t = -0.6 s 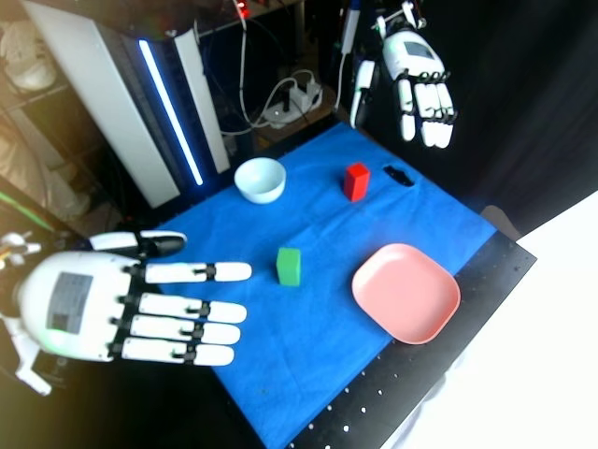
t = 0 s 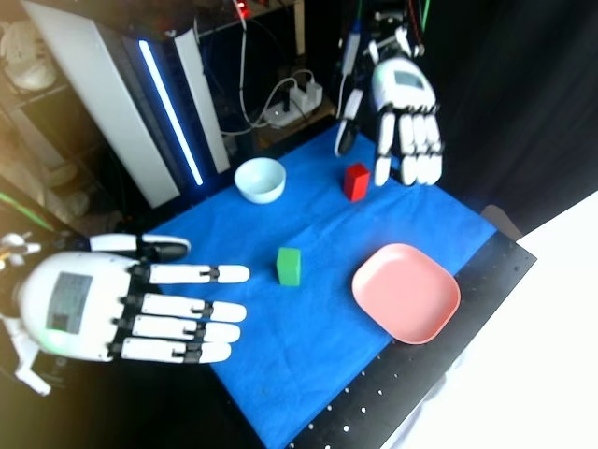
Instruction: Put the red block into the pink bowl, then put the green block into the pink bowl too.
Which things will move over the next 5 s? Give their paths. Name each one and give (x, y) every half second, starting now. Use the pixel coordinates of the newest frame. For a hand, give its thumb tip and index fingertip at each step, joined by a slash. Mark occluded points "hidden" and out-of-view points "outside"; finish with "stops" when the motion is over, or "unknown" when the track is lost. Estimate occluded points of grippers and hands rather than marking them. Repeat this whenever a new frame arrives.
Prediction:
red block: (356, 181) (357, 182) (358, 183) (371, 196) (394, 217) (409, 264) (416, 279) stops
left robot hand: (188, 247)/(248, 273) (189, 249)/(248, 273) (189, 252)/(248, 273) (190, 255)/(249, 275) (191, 258)/(250, 277) (195, 260)/(253, 279) (201, 252)/(262, 269) (228, 241)/(293, 255) (251, 242)/(312, 253) (261, 249)/(312, 260) (272, 256)/(313, 267)
right robot hand: (339, 153)/(379, 183) (344, 162)/(375, 191) (349, 170)/(370, 199) (363, 183)/(381, 215) (385, 200)/(403, 238) (378, 236)/(427, 288) (366, 207)/(431, 251) (356, 161)/(419, 188) (354, 145)/(414, 163) (354, 143)/(418, 156) (355, 140)/(422, 149)

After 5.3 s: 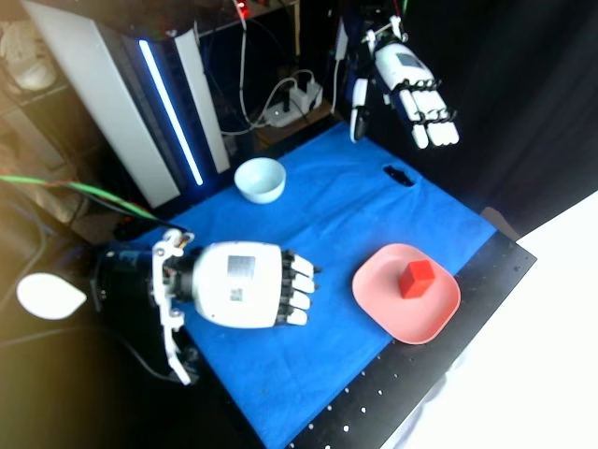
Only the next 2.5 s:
red block: (417, 279) (417, 279) (417, 279) (423, 280) (429, 281) (434, 283)
left robot hand: (278, 260)/(317, 270) (342, 251)/(377, 259) (384, 255)/(414, 258) (352, 236)/(402, 245) (319, 217)/(391, 231) (293, 201)/(381, 221)
right robot hand: (354, 140)/(422, 147) (350, 141)/(420, 150) (347, 142)/(413, 153) (345, 137)/(412, 141) (343, 131)/(412, 129) (342, 127)/(411, 119)

